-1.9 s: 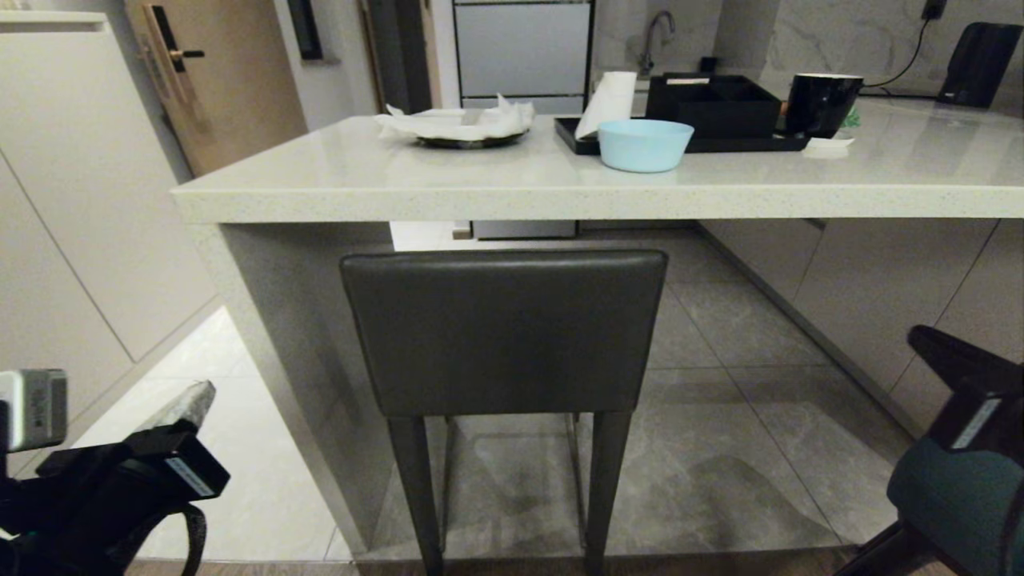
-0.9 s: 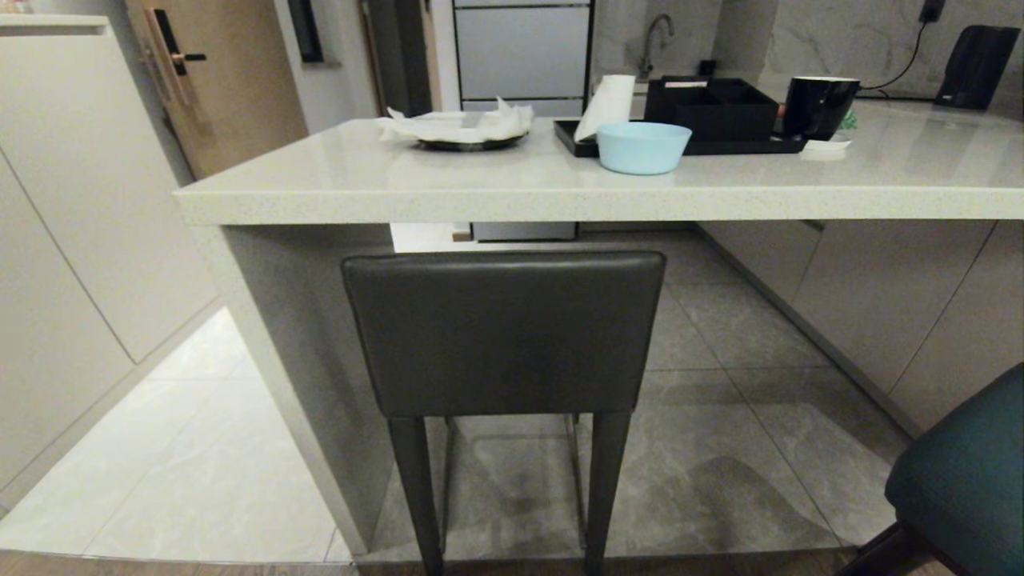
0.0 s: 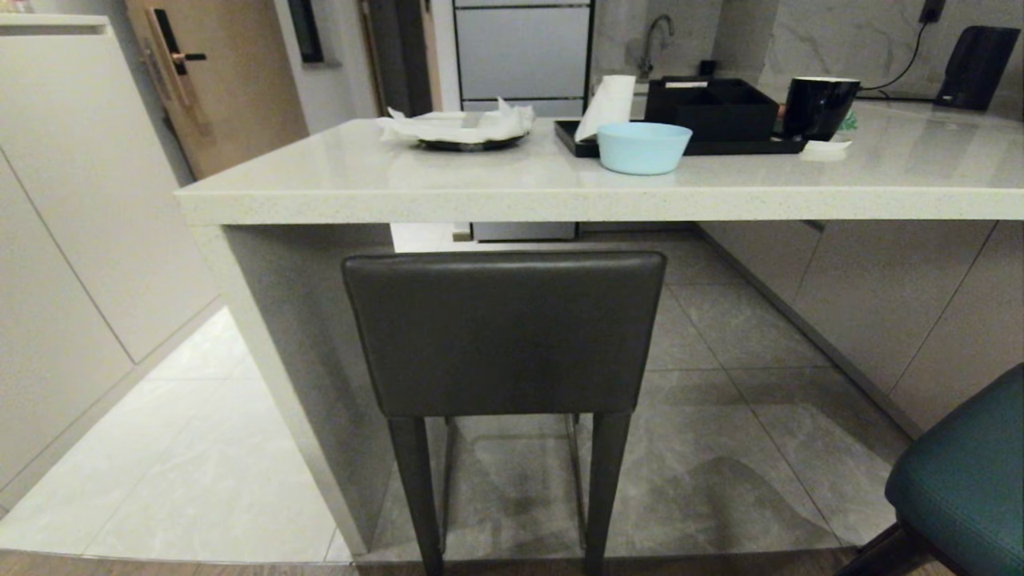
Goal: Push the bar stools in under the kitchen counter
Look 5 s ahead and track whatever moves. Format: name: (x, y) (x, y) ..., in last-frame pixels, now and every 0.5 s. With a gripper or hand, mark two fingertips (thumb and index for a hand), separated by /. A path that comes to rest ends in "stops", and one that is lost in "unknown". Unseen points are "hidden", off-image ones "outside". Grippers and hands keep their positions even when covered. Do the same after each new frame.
teal bar stool: (957, 477) (957, 477) (943, 466) (929, 454) (904, 427) (891, 418) (873, 417) (854, 418) (832, 421) (804, 425) (770, 427)

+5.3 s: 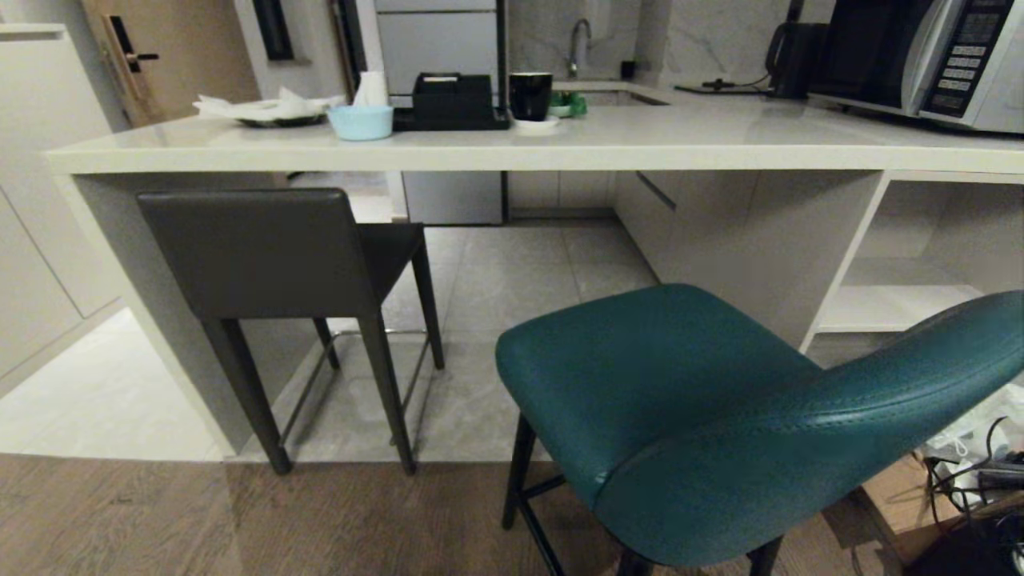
teal bar stool: (749, 429) (707, 413) (666, 397) (671, 392) (675, 387) (675, 387) (675, 387) (675, 387) (670, 384) (659, 375) (645, 364)
robot's right gripper: outside outside outside outside outside outside outside (882, 351)/(883, 350) (678, 384)/(679, 383) (606, 344)/(607, 344) (565, 317)/(567, 317)

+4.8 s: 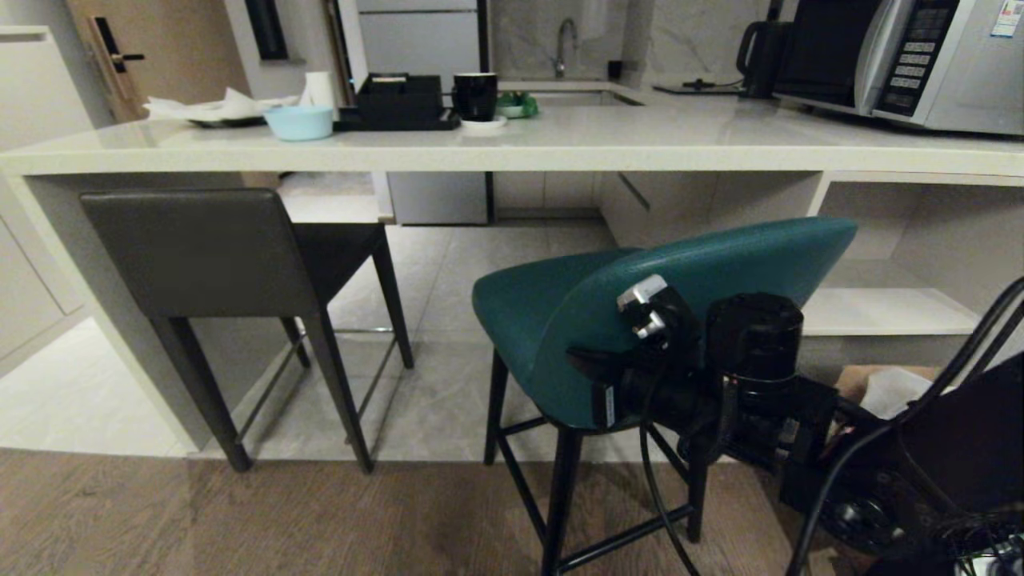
teal bar stool: (650, 368) (642, 362) (651, 368) (651, 368) (651, 368) (621, 368) (587, 368) (580, 368) stops
robot's left gripper: outside outside outside outside outside outside outside outside (209, 278)/(212, 278) (359, 283)/(363, 283) (413, 295)/(415, 295)
robot's right gripper: (581, 330)/(582, 330) (559, 317)/(560, 316) (599, 304)/(600, 303) (733, 291)/(734, 290) (922, 293)/(924, 293) (937, 313)/(939, 312) (934, 325)/(935, 325) (893, 240)/(895, 240) (819, 217)/(820, 217) (787, 219)/(789, 219) (732, 237)/(733, 237)

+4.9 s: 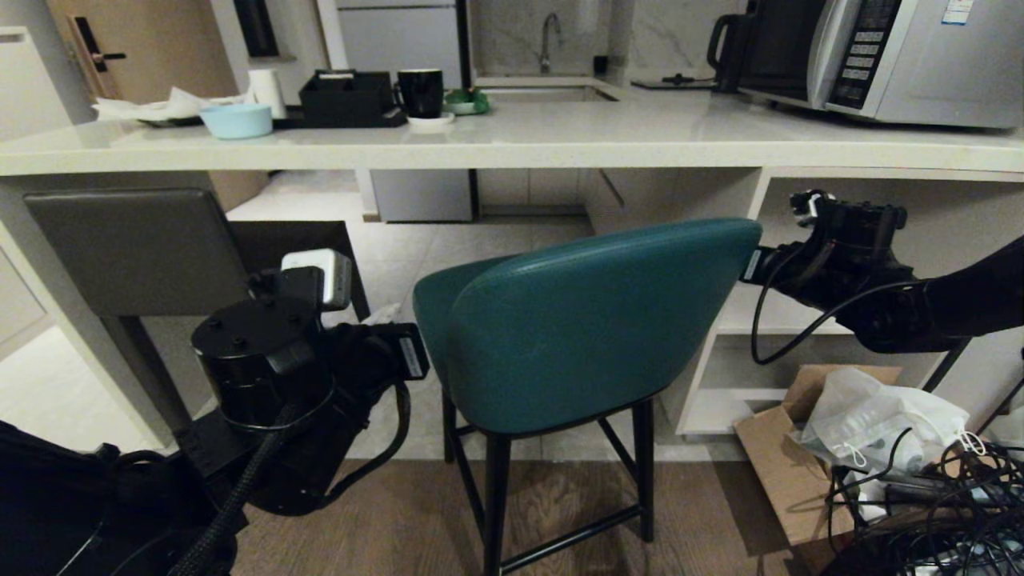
teal bar stool: (578, 368) (567, 371) (558, 375) (570, 368) (567, 366) (560, 362) (560, 362) (560, 362) (549, 359) (523, 360) (517, 360)
robot's left gripper: (404, 292)/(406, 292) (413, 294)/(416, 294) (397, 279)/(399, 279) (423, 247)/(426, 247) (418, 239)/(421, 239) (395, 257)/(397, 257) (356, 273)/(358, 273) (372, 308)/(375, 308) (381, 312)/(384, 312) (343, 305)/(346, 304) (336, 307)/(338, 306)
robot's right gripper: (746, 233)/(748, 233) (707, 244)/(708, 244) (705, 256)/(706, 256) (704, 267)/(705, 267) (702, 272)/(703, 272) (701, 270)/(702, 271) (694, 290)/(695, 290) (730, 264)/(731, 264) (681, 235)/(682, 235) (660, 268)/(661, 268) (676, 258)/(677, 258)

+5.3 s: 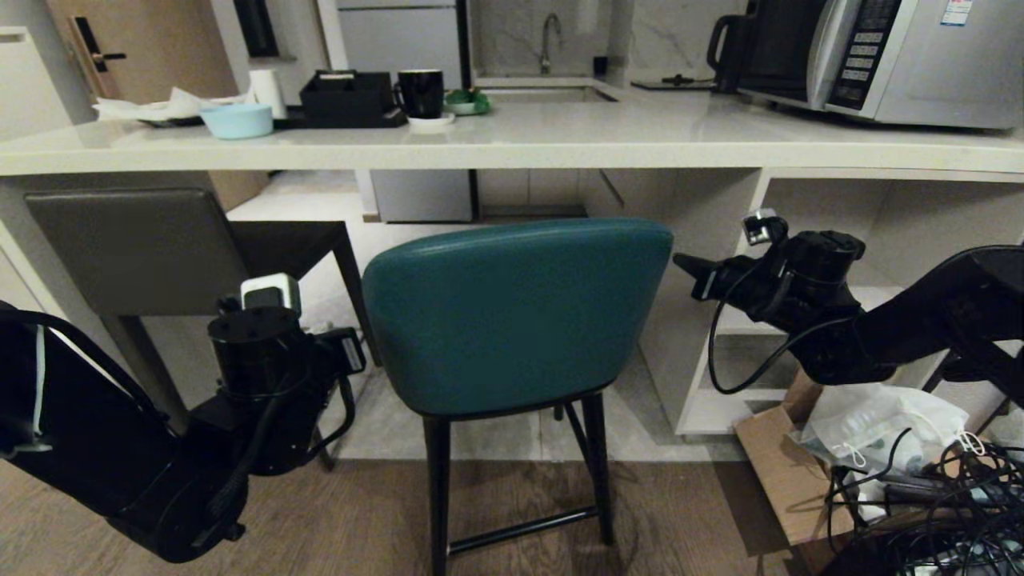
teal bar stool: (517, 360) (517, 360) (510, 364) (504, 369) stops
hand on the right: outside outside outside outside (165, 69)/(172, 77) (121, 103)/(130, 112) (26, 125)/(38, 134) outside outside outside outside
robot's left gripper: (331, 310)/(334, 310) (321, 316)/(323, 316) (312, 304)/(314, 303) (320, 299)/(322, 298) (334, 289)/(336, 289) (346, 282)/(348, 281) (325, 288)/(327, 287) (310, 325)/(313, 325) (347, 360)/(349, 360) (360, 330)/(362, 330) (379, 327)/(382, 327)
robot's right gripper: (681, 237)/(681, 237) (637, 237)/(637, 236) (629, 254)/(630, 253) (632, 263)/(632, 263) (629, 276)/(629, 276) (627, 283)/(628, 283) (639, 273)/(639, 273) (704, 289)/(705, 289) (689, 333)/(690, 333) (655, 333)/(657, 333) (627, 340)/(628, 339)

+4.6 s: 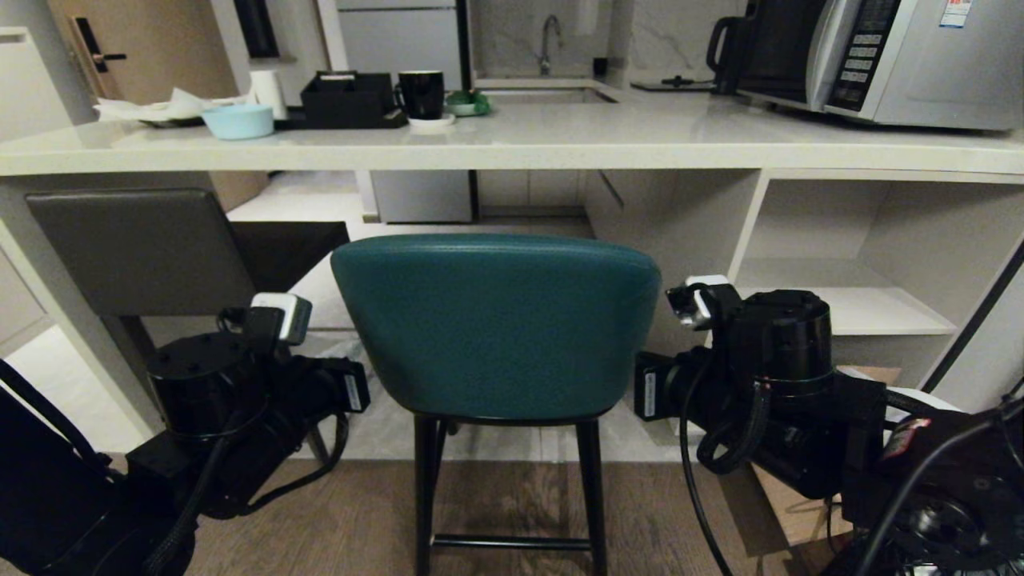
teal bar stool: (498, 370) (500, 370) (504, 369) (514, 361) (522, 351) (527, 345) stops
robot's left gripper: (366, 328)/(368, 328) (381, 328)/(383, 328) (382, 332)/(385, 332) (383, 332)/(386, 333) (387, 333)/(389, 333) (375, 310)/(377, 311) (382, 308)/(385, 308) (396, 315)/(399, 316) (326, 298)/(328, 298) (75, 304)/(79, 303) outside
robot's right gripper: (645, 335)/(646, 334) (626, 340)/(627, 339) (627, 342)/(628, 341) (644, 334)/(645, 334) (647, 321)/(649, 321) (645, 299)/(647, 299) (657, 320)/(658, 320) (672, 316)/(674, 316) (759, 310)/(761, 310) outside outside

